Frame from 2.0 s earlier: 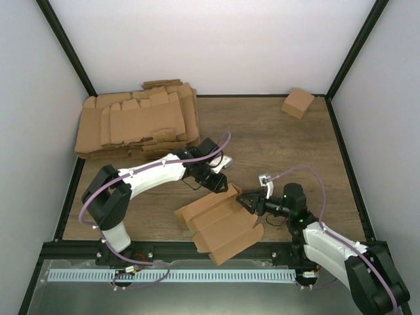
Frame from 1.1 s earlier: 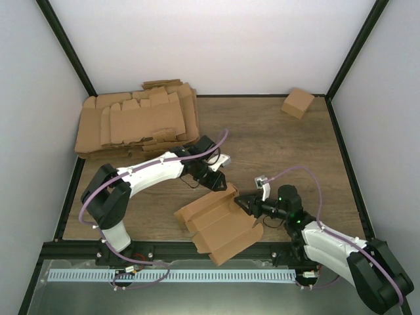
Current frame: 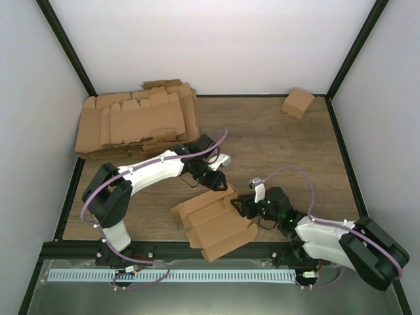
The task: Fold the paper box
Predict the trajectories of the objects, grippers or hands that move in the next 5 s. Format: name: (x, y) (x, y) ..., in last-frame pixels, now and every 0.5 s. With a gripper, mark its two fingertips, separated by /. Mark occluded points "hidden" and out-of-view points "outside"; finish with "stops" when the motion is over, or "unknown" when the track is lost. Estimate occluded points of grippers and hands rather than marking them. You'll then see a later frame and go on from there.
brown cardboard box blank: (213, 219) (211, 217) (214, 218) (216, 218) (217, 217) (214, 215) (214, 203) (217, 188) (223, 176) (225, 171) (225, 171)
robot's left gripper: (220, 186)/(226, 189) (220, 183)/(226, 186) (219, 185)/(225, 187) (219, 186)/(225, 188) (218, 186)/(224, 188) (216, 185)/(224, 188) (204, 161)/(218, 167) (178, 147)/(200, 154) (161, 152)/(183, 153) (172, 165)/(191, 168) (180, 170)/(196, 173)
robot's right gripper: (231, 201)/(240, 197) (225, 201)/(234, 195) (226, 193)/(233, 189) (230, 187)/(232, 186) (228, 187)/(234, 184) (228, 188)/(231, 186) (233, 184)/(234, 184) (240, 169)/(241, 169) (250, 163)/(250, 163) stops

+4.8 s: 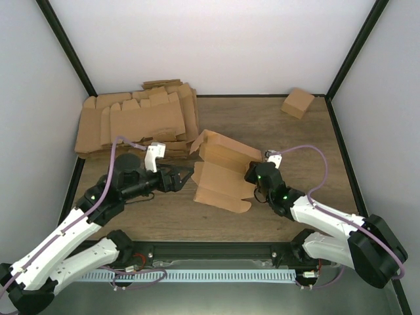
brown cardboard box blank: (225, 171) (225, 171) (224, 170) (223, 170) (223, 169) (219, 171) (215, 172) (212, 173) (213, 173) (215, 172) (217, 172)
robot's left gripper: (177, 168)/(194, 171) (183, 173)/(197, 175) (184, 177)/(197, 178) (190, 180)/(200, 180) (192, 175)/(199, 174) (193, 168)/(193, 168) (191, 167)/(191, 167) (193, 171)/(194, 171) (196, 171)/(197, 171) (199, 169)/(199, 169) (201, 169)/(201, 169)
robot's right gripper: (252, 162)/(253, 163) (252, 162)/(252, 163) (251, 163)/(252, 163) (249, 162)/(249, 163) (248, 162)/(249, 163) (236, 162)/(246, 167) (226, 180)/(241, 186) (227, 180)/(242, 181) (230, 166)/(241, 168) (233, 159)/(244, 162) (237, 156)/(245, 160)

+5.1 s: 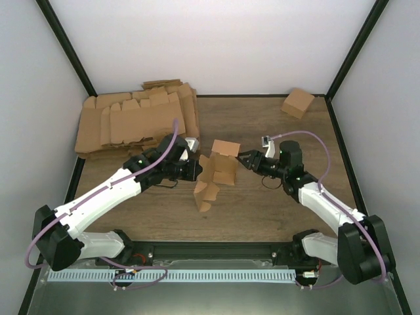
robot's left gripper: (201, 170)/(202, 170) (188, 152)/(200, 152) (192, 148)/(201, 145) (205, 153)/(211, 151) (207, 154)/(212, 152) (207, 154)/(212, 151) (207, 153)/(212, 151) (207, 154)/(212, 152) (207, 154)/(212, 152) (207, 155)/(212, 153) (205, 151)/(211, 149)
robot's right gripper: (237, 155)/(244, 159) (236, 156)/(242, 159) (236, 154)/(242, 157) (235, 155)/(241, 158) (235, 156)/(242, 158) (241, 153)/(250, 154) (238, 132)/(253, 125) (222, 139)/(233, 127) (219, 154)/(227, 143) (217, 164)/(224, 154) (217, 163)/(223, 153)

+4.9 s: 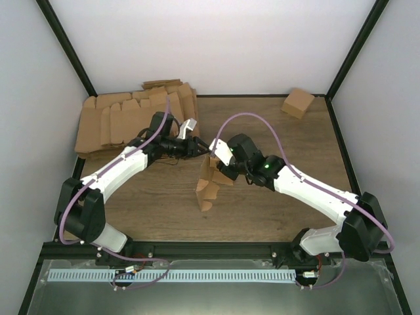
brown cardboard box blank: (216, 176) (216, 175) (217, 175) (215, 172) (214, 171) (215, 169) (208, 169) (204, 176) (203, 192) (201, 196) (200, 199)
robot's left gripper: (205, 151)/(211, 149) (205, 151)/(210, 149) (205, 151)/(210, 149) (203, 150)/(208, 148) (195, 147)/(201, 145) (196, 151)/(202, 149) (194, 151)/(201, 149) (179, 137)/(188, 137) (163, 137)/(181, 140) (176, 158)/(195, 165) (187, 173)/(203, 182)
robot's right gripper: (217, 163)/(223, 153) (218, 162)/(225, 151) (223, 162)/(229, 149) (225, 153)/(227, 149) (223, 153)/(226, 148) (221, 154)/(226, 147) (223, 147)/(224, 145) (224, 154)/(225, 153) (221, 179)/(222, 179) (219, 187)/(219, 187) (218, 189)/(219, 189)

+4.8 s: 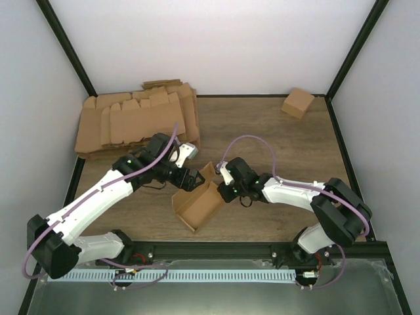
robot's left gripper: (188, 171)/(204, 181) (186, 173)/(203, 182) (185, 172)/(203, 181) (184, 171)/(202, 181) (185, 175)/(200, 183) (187, 177)/(205, 187) (190, 182)/(205, 191) (195, 183)/(196, 184) (196, 182)/(196, 182) (196, 180)/(196, 180) (193, 177)/(193, 177)
robot's right gripper: (218, 190)/(219, 189) (217, 190)/(221, 187) (216, 186)/(225, 179) (217, 182)/(235, 169) (218, 182)/(232, 172) (217, 186)/(228, 177) (217, 188)/(228, 180) (218, 190)/(228, 182) (218, 194)/(228, 187) (216, 193)/(225, 187) (217, 190)/(223, 186)

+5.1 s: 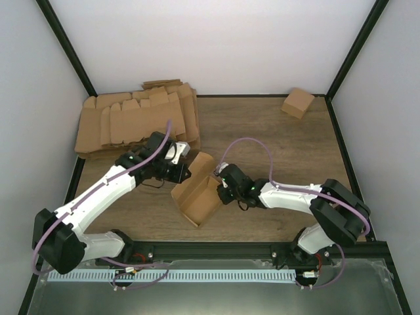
brown cardboard box blank: (199, 191) (198, 193) (199, 198) (200, 199) (201, 199) (201, 199) (203, 197) (205, 194) (204, 193) (206, 192) (209, 181)
robot's left gripper: (189, 174)/(190, 175) (187, 172)/(188, 172) (189, 177)/(193, 178) (190, 180)/(193, 181) (188, 178)/(194, 179) (187, 175)/(194, 177) (185, 172)/(193, 174) (181, 165)/(193, 168) (166, 156)/(187, 160) (164, 156)/(185, 159) (162, 157)/(183, 158)
robot's right gripper: (218, 190)/(223, 187) (222, 199)/(227, 196) (222, 201)/(229, 197) (216, 199)/(226, 192) (217, 199)/(226, 192) (219, 199)/(226, 194) (228, 196)/(229, 196) (224, 194)/(231, 190) (219, 193)/(230, 187) (224, 194)/(231, 190) (234, 187)/(235, 186)

